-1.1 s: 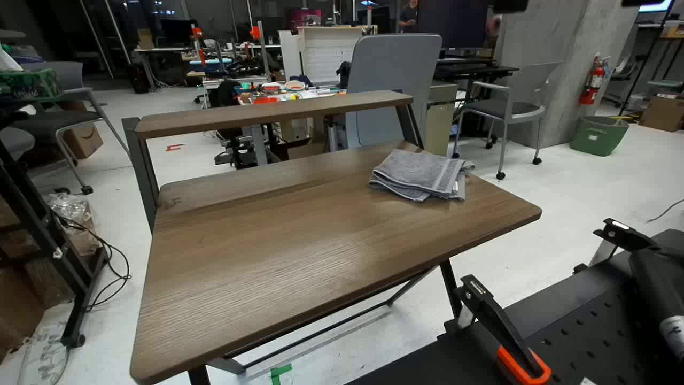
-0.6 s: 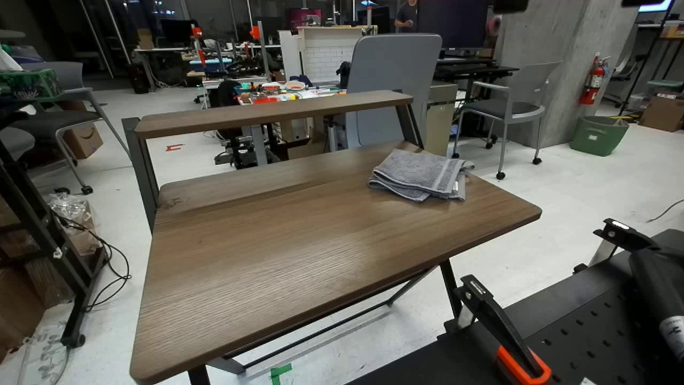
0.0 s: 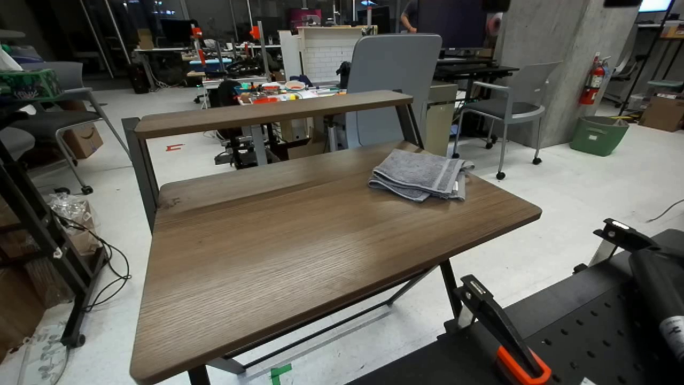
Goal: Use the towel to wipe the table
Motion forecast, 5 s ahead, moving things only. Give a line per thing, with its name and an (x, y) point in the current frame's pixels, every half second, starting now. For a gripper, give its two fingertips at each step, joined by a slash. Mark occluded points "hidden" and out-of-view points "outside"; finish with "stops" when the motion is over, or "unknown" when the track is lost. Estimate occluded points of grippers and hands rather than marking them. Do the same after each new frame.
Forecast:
gray folded towel: (420, 175) (420, 175) (420, 175) (420, 175) (420, 175) (419, 176) (402, 182) (355, 193) (321, 205) (313, 202) (313, 202)
gripper: (622, 2)/(505, 9) (555, 27)/(469, 26) (534, 86)/(470, 83) (500, 137)/(452, 131) (484, 162)/(443, 154) (465, 171)/(429, 161) (436, 189)/(401, 179) (384, 206)/(348, 197) (358, 213)/(320, 207) (345, 183)/(306, 180) (333, 168)/(292, 165)

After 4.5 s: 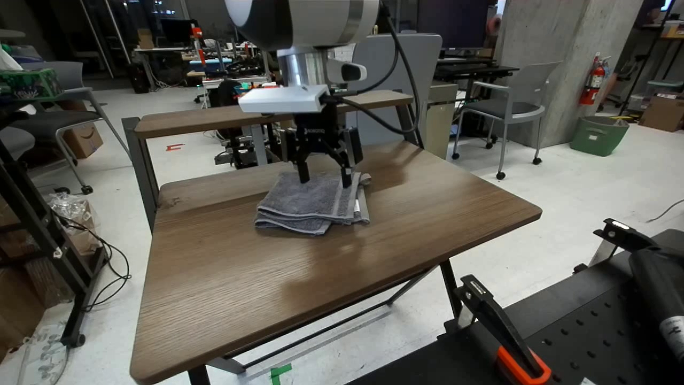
gray folded towel: (313, 202) (313, 202) (315, 202) (337, 197) (384, 182) (419, 172) (415, 170) (415, 170) (412, 171) (377, 181) (323, 201)
gripper: (347, 186)/(308, 182) (334, 167)/(293, 164) (335, 195)/(294, 192) (354, 204)/(316, 200) (407, 186)/(373, 182) (435, 178)/(402, 173) (427, 138)/(394, 133) (454, 141)/(420, 136) (456, 170)/(424, 163) (424, 191)/(391, 184) (368, 209)/(329, 203)

